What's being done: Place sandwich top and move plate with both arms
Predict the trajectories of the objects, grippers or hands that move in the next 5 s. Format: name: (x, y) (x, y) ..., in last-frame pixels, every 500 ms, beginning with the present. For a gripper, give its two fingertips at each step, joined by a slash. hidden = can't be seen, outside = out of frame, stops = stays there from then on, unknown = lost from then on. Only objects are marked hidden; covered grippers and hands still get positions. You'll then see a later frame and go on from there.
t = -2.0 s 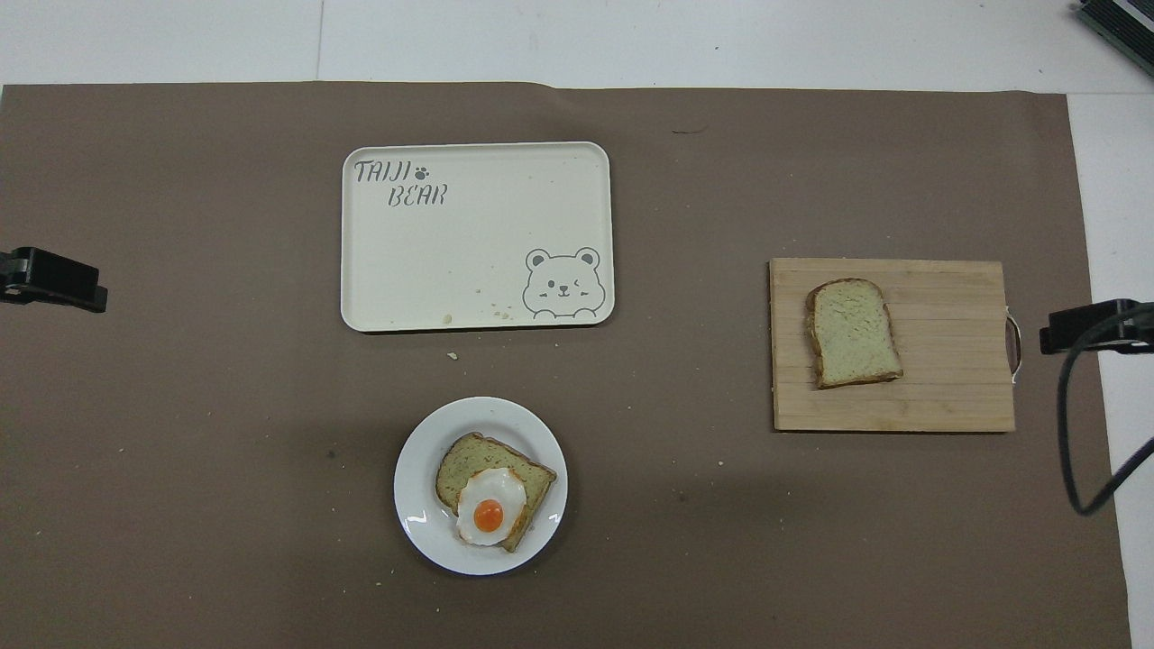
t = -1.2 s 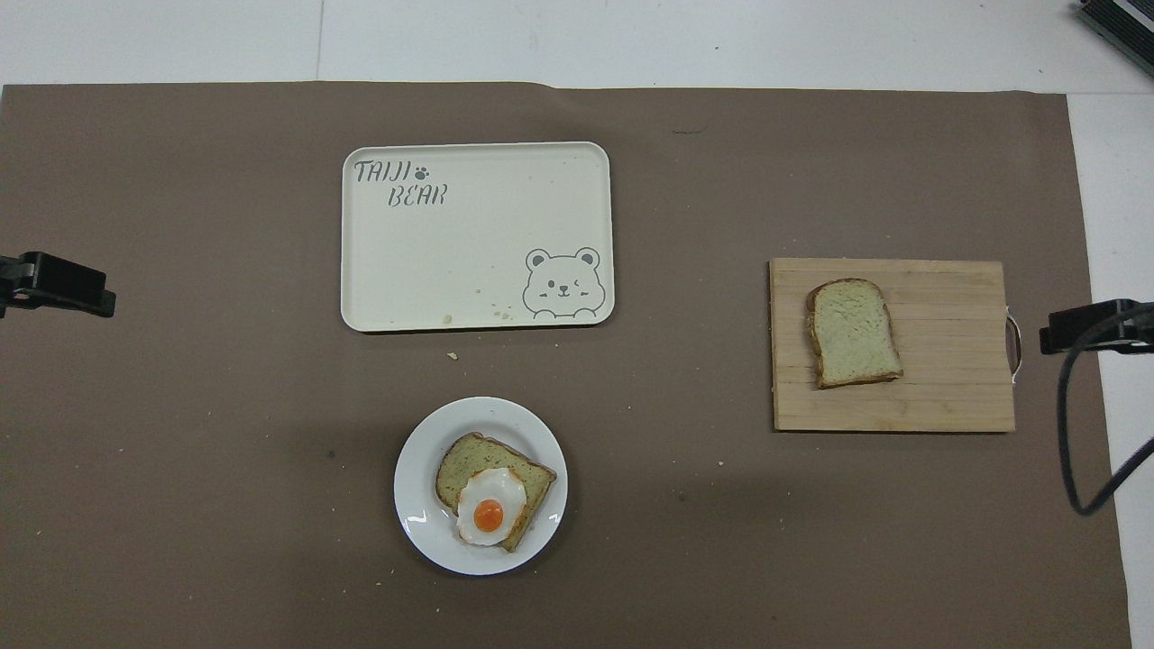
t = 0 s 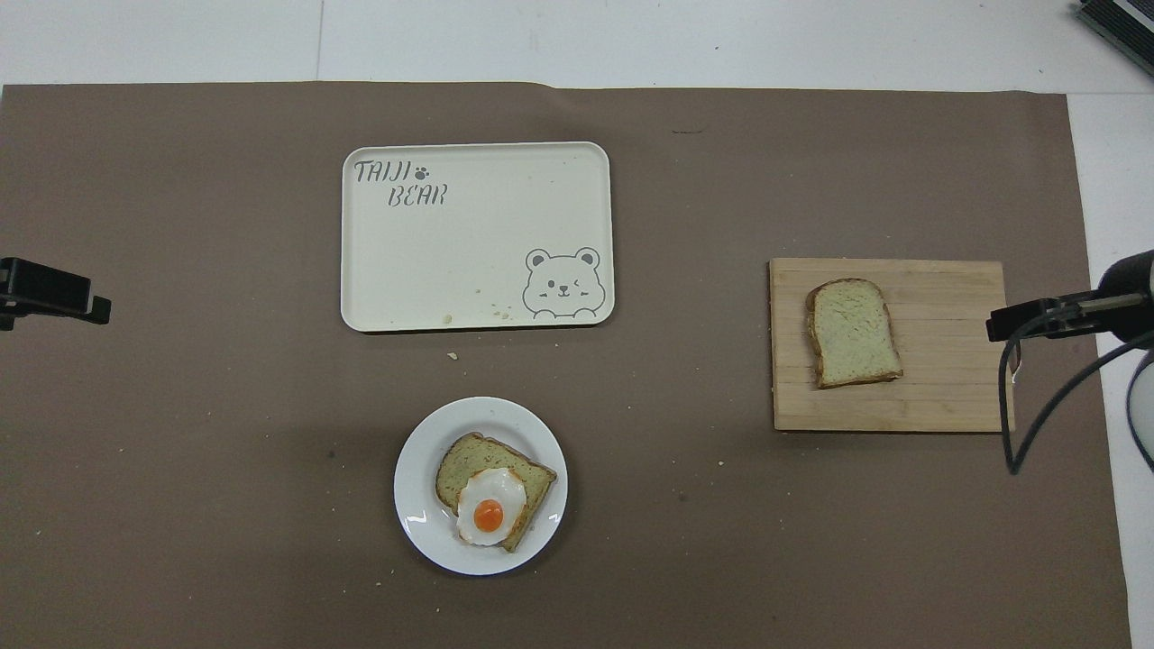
plain bread slice: (853, 332) (853, 332) (853, 332) (853, 332) (851, 332) (839, 334) (815, 334) (681, 363) (542, 411) (478, 458) (479, 471)
robot's left gripper: (99, 312)/(9, 319) (106, 313)/(24, 323) (145, 317)/(72, 327) (178, 323)/(113, 332) (168, 319)/(101, 326) stops
robot's right gripper: (1087, 320)/(996, 330) (996, 302)/(925, 311) (929, 310)/(870, 319) (898, 328)/(855, 337) (884, 330)/(865, 333) (880, 329)/(876, 329) (866, 331)/(862, 332) (723, 355)/(718, 355) (573, 416)/(569, 416) (512, 461)/(507, 461) (516, 475)/(512, 475)

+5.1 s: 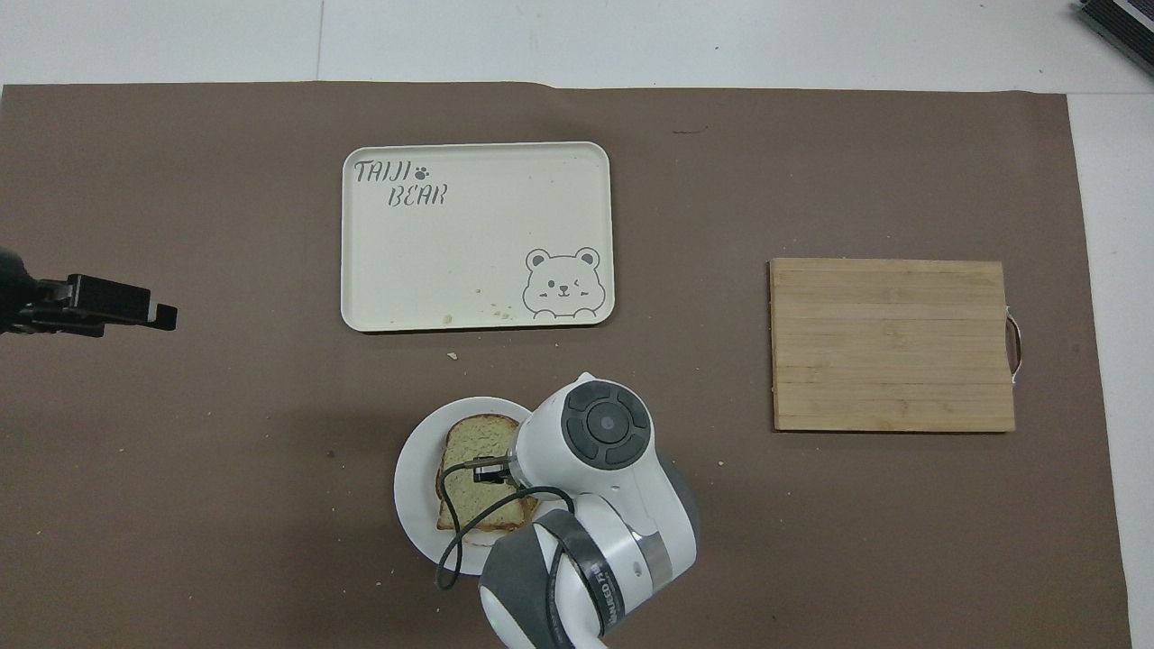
robot's left gripper: (168, 319)/(100, 326) (168, 319)/(100, 326) (168, 319)/(100, 326) (168, 319)/(100, 326) (168, 319)/(100, 326) (168, 319)/(100, 326) (168, 319)/(100, 326) (168, 319)/(100, 326) (168, 319)/(100, 326) (198, 343)/(130, 348) (338, 431)/(278, 431)
robot's right gripper: (520, 475)/(512, 476) (578, 417)/(514, 418) (755, 327)/(679, 322) (948, 309)/(861, 299) (1110, 306)/(1010, 294) (1146, 323)/(1042, 312) stops

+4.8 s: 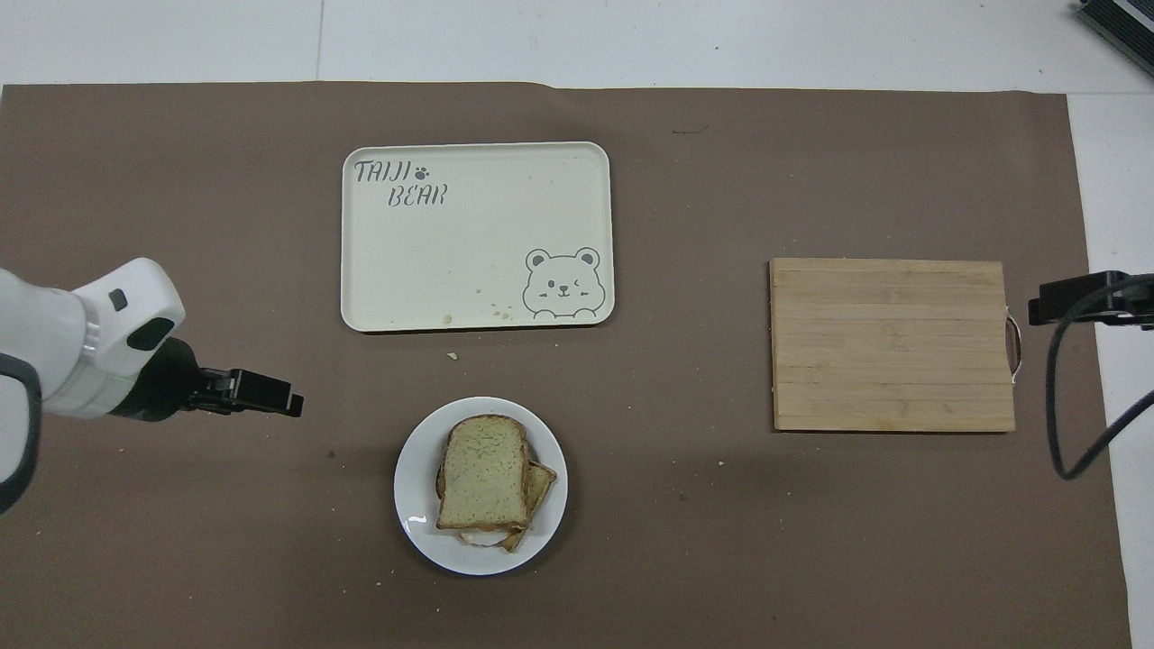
plain bread slice: (483, 472) (483, 472) (483, 472) (476, 447) (462, 373) (458, 283) (476, 236) (485, 213) stops
round white plate: (480, 485) (480, 485) (480, 485) (470, 461) (451, 389) (448, 301) (470, 252) (481, 227) stops
bread slice with fried egg: (494, 492) (494, 492) (494, 492) (483, 467) (464, 391) (463, 301) (484, 254) (494, 231) stops
robot's left gripper: (299, 408)/(235, 407) (397, 462)/(343, 465) (428, 489)/(411, 490) (423, 474)/(417, 474) (394, 394)/(391, 395) (388, 294)/(386, 296) (405, 252)/(402, 254) (405, 218)/(378, 231) (325, 214)/(274, 227) (235, 241)/(158, 245) (154, 283)/(56, 280)

